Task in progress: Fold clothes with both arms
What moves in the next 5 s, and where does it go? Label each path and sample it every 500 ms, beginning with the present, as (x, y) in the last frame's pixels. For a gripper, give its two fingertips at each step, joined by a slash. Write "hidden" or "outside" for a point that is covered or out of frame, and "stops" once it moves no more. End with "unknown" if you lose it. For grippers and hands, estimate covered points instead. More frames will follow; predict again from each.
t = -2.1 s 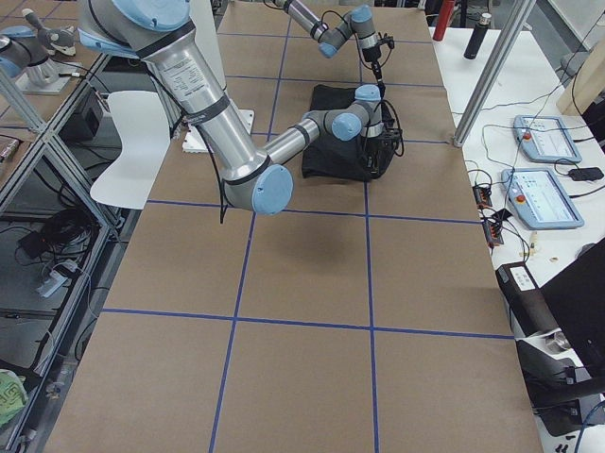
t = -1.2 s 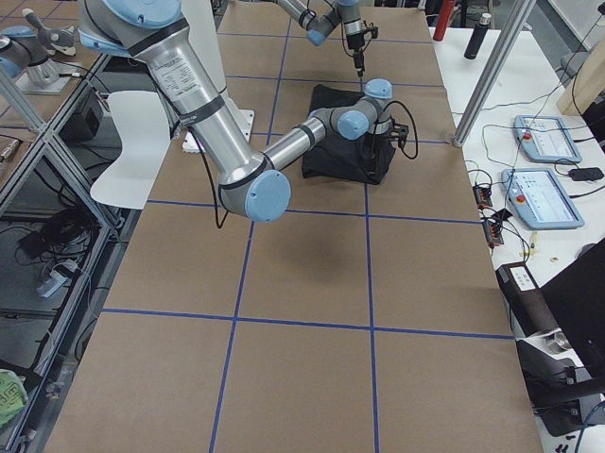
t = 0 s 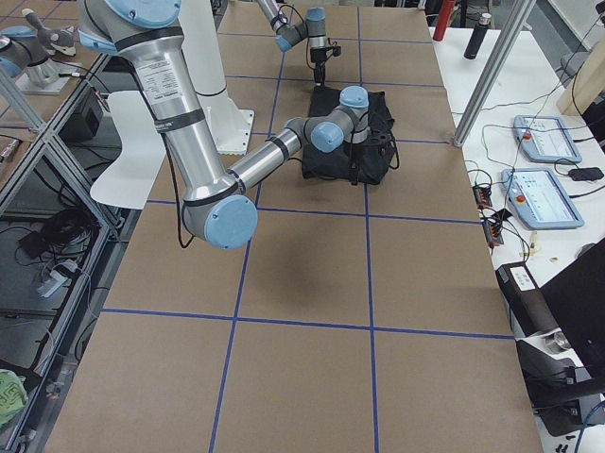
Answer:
black garment: (347, 135) (347, 135) (347, 135) (347, 135) (347, 134) (353, 126) (364, 114) (369, 109) stops
robot's left gripper: (322, 88)/(319, 91) (321, 89)/(318, 91) (320, 88)/(318, 91) (319, 90)/(318, 90) (320, 87)/(320, 87) (338, 76)/(338, 76) (380, 72)/(380, 72) (404, 72)/(403, 72) (412, 59)/(407, 64) (397, 49)/(389, 56) (391, 47)/(384, 53)
robot's right gripper: (356, 166)/(354, 184) (356, 166)/(353, 184) (356, 166)/(353, 184) (356, 166)/(353, 184) (355, 165)/(352, 184) (351, 161)/(348, 179) (348, 158)/(346, 176) (348, 157)/(346, 175) (348, 155)/(346, 173) (362, 141)/(359, 158) (367, 131)/(362, 147)

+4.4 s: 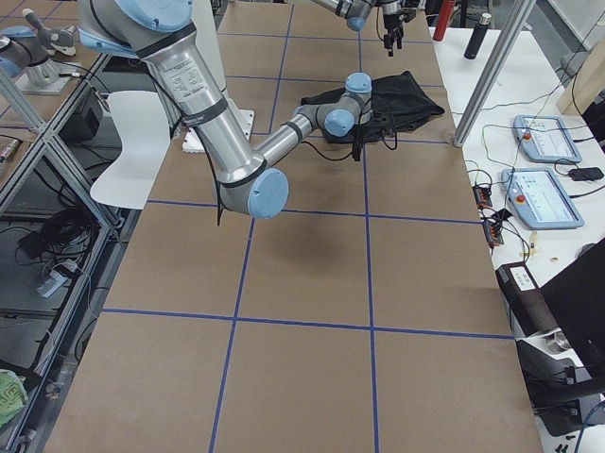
black garment: (373, 109) (373, 109) (373, 109) (373, 109) (373, 109) (373, 109) (373, 109) (373, 109) (372, 110) (368, 112) (359, 117)
robot's right gripper: (361, 142)/(357, 160) (368, 131)/(363, 148) (363, 131)/(359, 147) (357, 134)/(353, 147) (356, 136)/(354, 144) (356, 136)/(354, 144) (355, 137)/(354, 143) (355, 138)/(354, 143) (353, 139)/(353, 139) (334, 134)/(334, 134) (312, 136)/(312, 136)

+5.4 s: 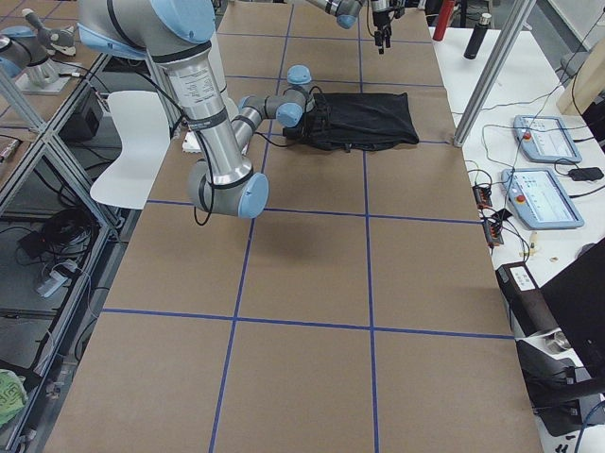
robot's right gripper: (310, 138)/(309, 139) (325, 134)/(321, 145) (341, 123)/(335, 138) (313, 118)/(310, 130) (292, 117)/(293, 126) (297, 112)/(300, 121) (301, 108)/(311, 118) (295, 117)/(311, 122) (284, 126)/(301, 129) (283, 131)/(297, 133) (282, 132)/(295, 134)

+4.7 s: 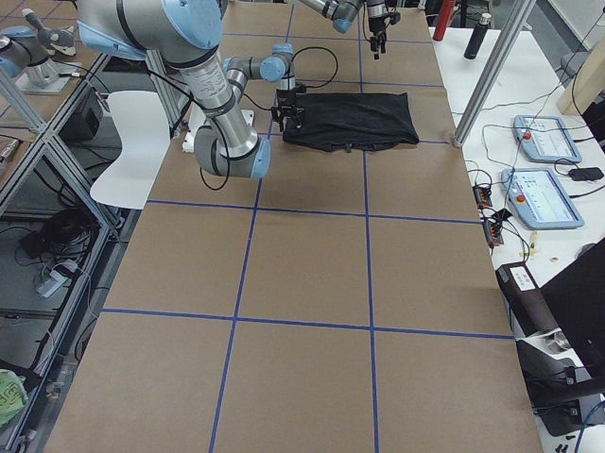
robot's right gripper: (282, 132)/(296, 134) (282, 133)/(294, 135) (283, 133)/(293, 135) (284, 133)/(292, 135) (284, 131)/(289, 132) (284, 131)/(289, 132) (284, 132)/(292, 133) (286, 133)/(291, 134) (290, 132)/(290, 132) (287, 136)/(287, 136) (267, 140)/(267, 140)

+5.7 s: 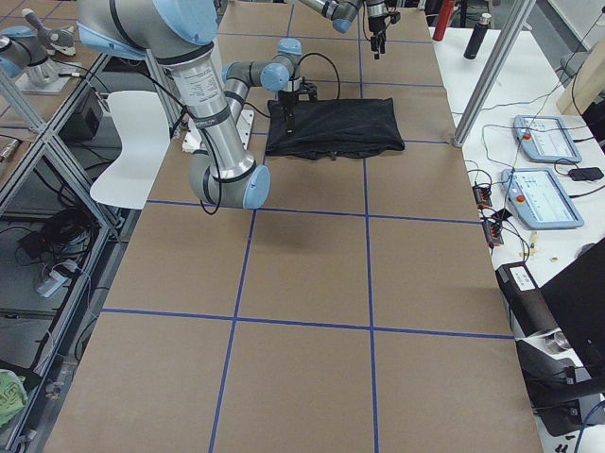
robot's left gripper: (382, 54)/(376, 60) (366, 65)/(363, 69) (327, 77)/(326, 79) (290, 89)/(291, 90) (274, 96)/(279, 98) (272, 103)/(276, 104) stops
robot's right gripper: (284, 124)/(287, 137) (303, 124)/(300, 139) (308, 133)/(300, 151) (307, 131)/(298, 149) (307, 130)/(298, 148) (307, 130)/(298, 148) (307, 130)/(298, 148) (302, 133)/(293, 151) (295, 138)/(287, 155) (295, 145)/(289, 157) (294, 149)/(290, 157)

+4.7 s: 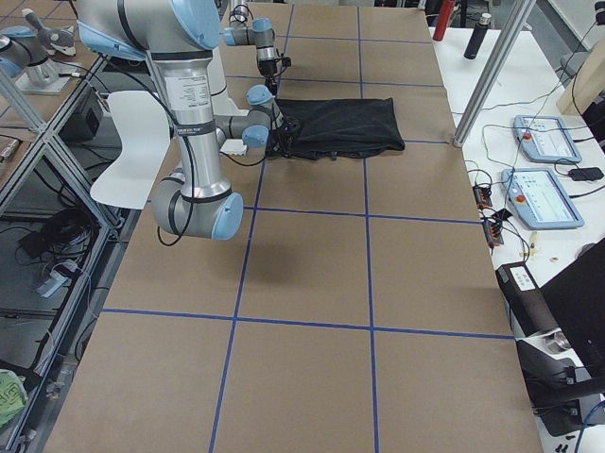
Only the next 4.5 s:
black garment: (334, 127) (334, 127) (334, 127) (334, 127) (334, 127) (324, 126) (316, 127) (321, 130) (326, 132) (332, 132)
robot's left gripper: (274, 105)/(274, 105) (274, 105)/(274, 105) (274, 105)/(274, 105) (274, 105)/(274, 105) (273, 104)/(273, 104) (268, 98)/(268, 98) (259, 83)/(259, 83) (283, 82)/(283, 82) (312, 85)/(312, 85) (335, 81)/(335, 81)
robot's right gripper: (294, 147)/(289, 157) (295, 148)/(290, 157) (295, 148)/(291, 157) (294, 151)/(292, 154) (292, 150)/(292, 151) (277, 137)/(276, 138) (266, 124)/(266, 125) (282, 128)/(282, 129) (298, 140)/(298, 141) (315, 141)/(315, 141)

